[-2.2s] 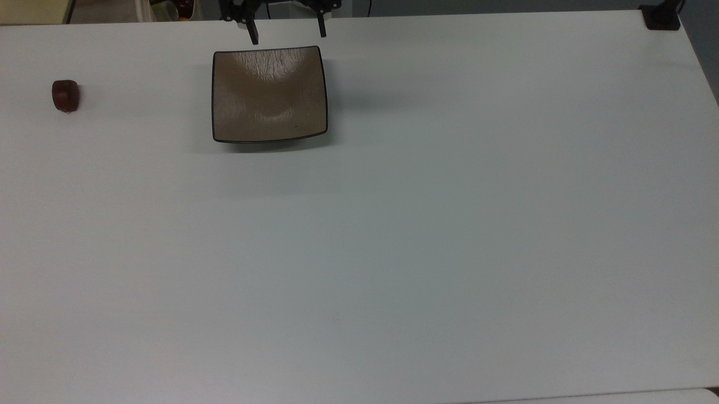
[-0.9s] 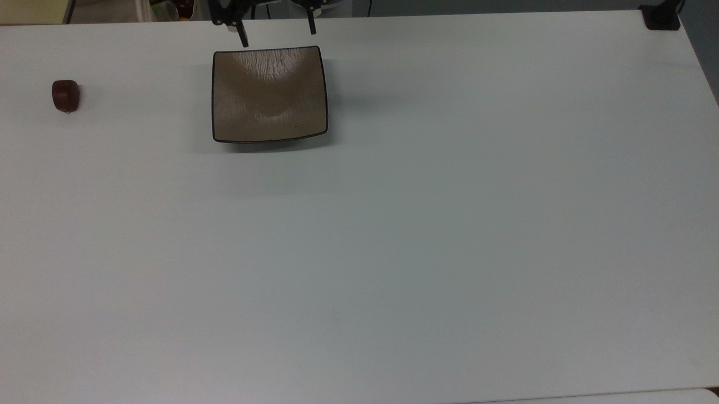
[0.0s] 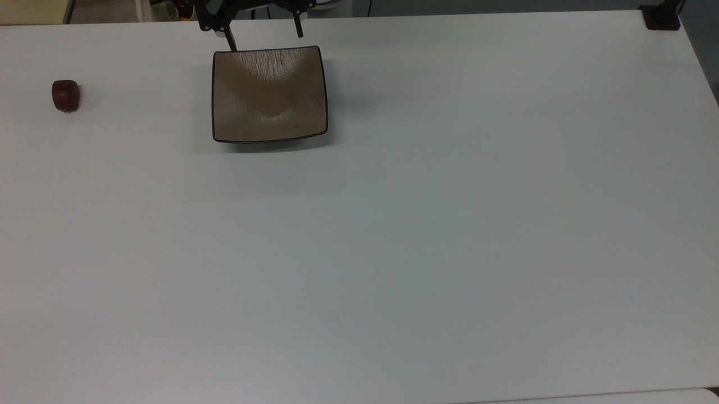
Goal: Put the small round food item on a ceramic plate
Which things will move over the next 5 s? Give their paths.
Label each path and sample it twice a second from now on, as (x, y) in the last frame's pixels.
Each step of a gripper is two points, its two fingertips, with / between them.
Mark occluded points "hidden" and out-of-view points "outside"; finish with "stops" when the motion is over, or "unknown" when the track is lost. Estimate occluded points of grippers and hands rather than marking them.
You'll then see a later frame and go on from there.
gripper: (236, 46)/(297, 33) (191, 43)/(252, 34) (103, 46)/(164, 43) (60, 59)/(118, 60) (45, 70)/(101, 71) (42, 79)/(96, 79) (39, 83)/(90, 82) (42, 91)/(91, 90) (49, 97)/(96, 96) (63, 100)/(82, 99) (62, 95)/(81, 94)

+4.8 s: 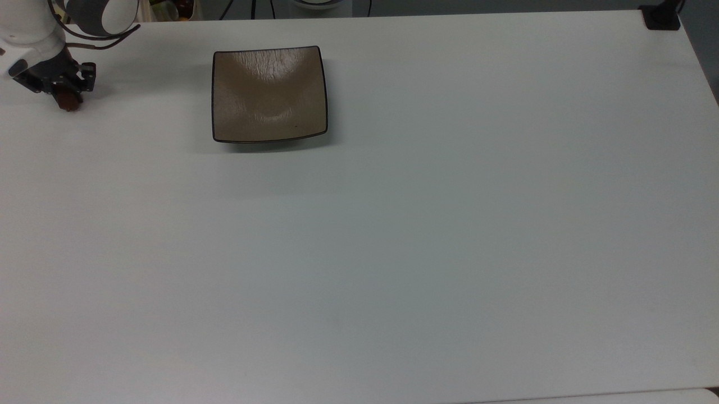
small reddish-brown food item: (67, 95) (78, 75) (112, 42) (187, 60) (233, 68) (260, 76) (269, 93) stops
gripper: (61, 99)/(80, 98) (72, 79)/(93, 77) (106, 44)/(129, 40) (178, 66)/(203, 62) (228, 73)/(251, 68) (252, 76)/(273, 71) (259, 95)/(280, 89) (259, 103)/(282, 97) (237, 82)/(285, 71) (234, 45)/(290, 31) (255, 22)/(318, 19)

